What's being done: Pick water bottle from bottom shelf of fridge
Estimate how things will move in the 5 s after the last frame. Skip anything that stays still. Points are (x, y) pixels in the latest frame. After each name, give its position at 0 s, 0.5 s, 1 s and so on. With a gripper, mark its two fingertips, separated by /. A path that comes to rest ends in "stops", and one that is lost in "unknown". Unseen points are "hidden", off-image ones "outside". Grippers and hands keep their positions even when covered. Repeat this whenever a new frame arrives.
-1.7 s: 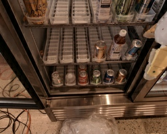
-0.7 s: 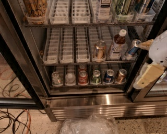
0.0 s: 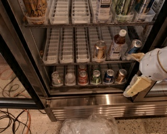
robot gripper: (125, 96)/(128, 55) (125, 95)/(128, 55) (118, 99)/(122, 60) (108, 106)/(113, 68) (102, 115)/(105, 76) (101, 114)/(106, 77) (90, 115)/(102, 81) (78, 114)/(98, 84) (77, 109)/(98, 81) (75, 110)/(99, 83) (76, 110)/(101, 85)

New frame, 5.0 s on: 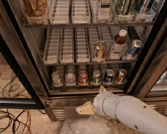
robot gripper: (76, 110)/(101, 85) (80, 106)/(106, 84) (81, 103)/(108, 83) (79, 103)/(104, 82) (71, 105)/(95, 83) (66, 106)/(89, 85) (64, 104)/(88, 86) (61, 102)/(86, 86) (59, 100)/(84, 84) (58, 99)/(83, 84) (58, 99)/(84, 85)

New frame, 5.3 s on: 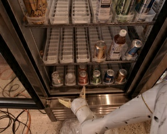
robot gripper: (58, 99)/(84, 86) (56, 94)/(81, 82) (56, 91)/(79, 80) (57, 89)/(77, 80) (59, 87)/(75, 79) (57, 89)/(76, 79) (59, 87)/(75, 79) (60, 86)/(76, 78) (62, 82)/(78, 76) (62, 81)/(78, 74) (61, 79)/(77, 73)

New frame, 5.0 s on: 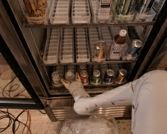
robot gripper: (61, 79)/(77, 73) (63, 78)/(76, 73) (64, 77)/(75, 74) (64, 77)/(75, 74) (64, 77)/(75, 74) (64, 77)/(75, 73) (63, 76)/(75, 72) (63, 75)/(74, 71) (63, 76)/(74, 72) (63, 78)/(74, 72) (64, 78)/(75, 72)

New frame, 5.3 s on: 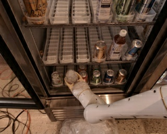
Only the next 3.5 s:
clear water bottle: (71, 77) (73, 77) (73, 79) (74, 83) (74, 85) (75, 84) (76, 83) (76, 81)
robot gripper: (65, 78)/(76, 72) (66, 80)/(78, 73) (66, 81)/(77, 74) (67, 86)/(79, 78) (67, 88)/(79, 79) (68, 88)/(80, 79) (68, 87)/(80, 76) (68, 84)/(81, 74)

